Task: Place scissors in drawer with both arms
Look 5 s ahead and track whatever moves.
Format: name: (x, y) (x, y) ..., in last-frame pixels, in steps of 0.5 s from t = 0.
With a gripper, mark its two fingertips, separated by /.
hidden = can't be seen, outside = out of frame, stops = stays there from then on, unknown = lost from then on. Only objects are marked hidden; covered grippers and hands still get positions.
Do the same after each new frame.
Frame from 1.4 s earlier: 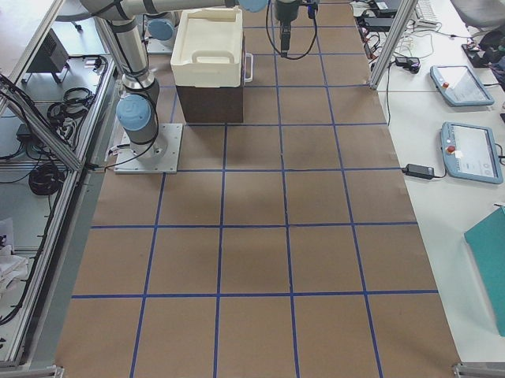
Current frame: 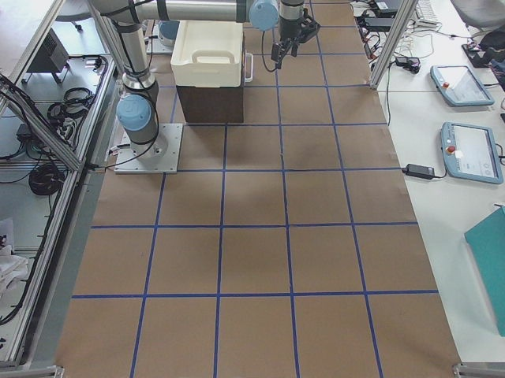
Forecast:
robot's left gripper: outside outside (299, 6)/(286, 5) (296, 9)/(284, 7) (293, 11)/(279, 10) (291, 11)/(277, 10) (289, 13)/(275, 12) (287, 14)/(276, 13) (287, 14)/(278, 13) stops
robot's right gripper: (293, 57)/(279, 68) (289, 61)/(270, 65) (282, 66)/(263, 65) (278, 68)/(259, 64) (273, 71)/(255, 66) (271, 72)/(253, 66) (268, 75)/(251, 68) (267, 76)/(250, 69) (266, 77)/(249, 70) stops

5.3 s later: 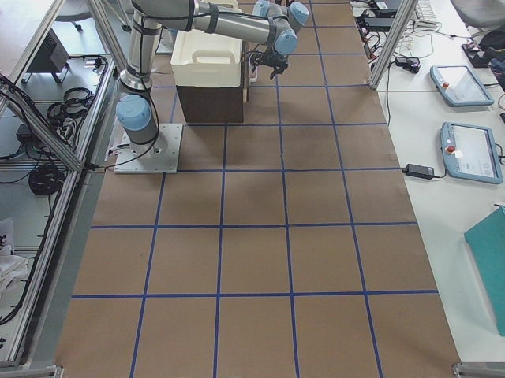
wooden drawer with white handle: (230, 72) (235, 72) (241, 72) (247, 73) (252, 73) (257, 73) (262, 74) (264, 74) stops
robot's left gripper: (287, 12)/(282, 11) (290, 7)/(285, 7) (291, 5)/(286, 5) (291, 5)/(286, 5) (292, 7)/(286, 6) (288, 8)/(281, 7) (285, 8)/(279, 8) (284, 9)/(277, 9) (282, 10)/(276, 10) (281, 10)/(275, 10) (278, 14)/(271, 14)
robot's right gripper: (270, 79)/(252, 73) (277, 76)/(259, 73) (282, 75)/(264, 73) (289, 74)/(271, 73) (295, 74)/(277, 73) (301, 76)/(283, 76) (304, 75)/(286, 75) (307, 77)/(289, 77) (308, 76)/(291, 77) (306, 65)/(288, 66) (308, 56)/(293, 64)

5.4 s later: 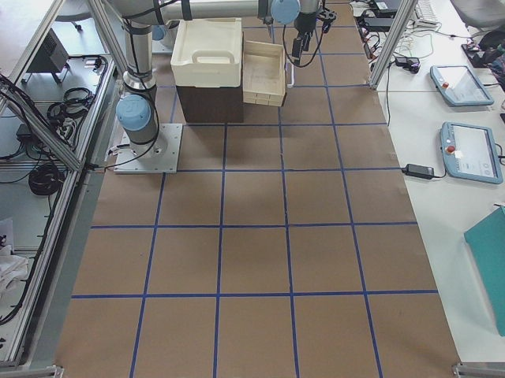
orange-handled scissors: hidden hidden (262, 52) (260, 59) (258, 63) (257, 64) stops
robot's left gripper: (272, 24)/(265, 24) (266, 38)/(259, 39) (266, 51)/(259, 51) (264, 59)/(257, 59) (261, 62)/(254, 62) (261, 64)/(254, 64) stops
robot's right gripper: (305, 52)/(298, 65) (302, 42)/(298, 56) (296, 36)/(296, 52) (295, 35)/(295, 51) (292, 35)/(292, 51) (287, 36)/(287, 52) (280, 38)/(280, 54) (277, 40)/(276, 55) (276, 40)/(275, 56) stops

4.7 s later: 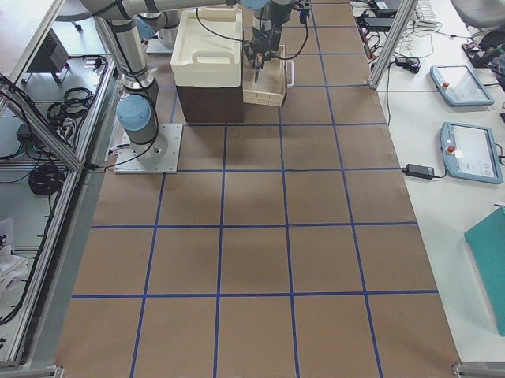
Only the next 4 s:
robot's left gripper: (262, 67)/(255, 67) (263, 68)/(252, 67) (265, 66)/(252, 65) (276, 46)/(262, 47) (282, 13)/(270, 16) outside outside outside outside

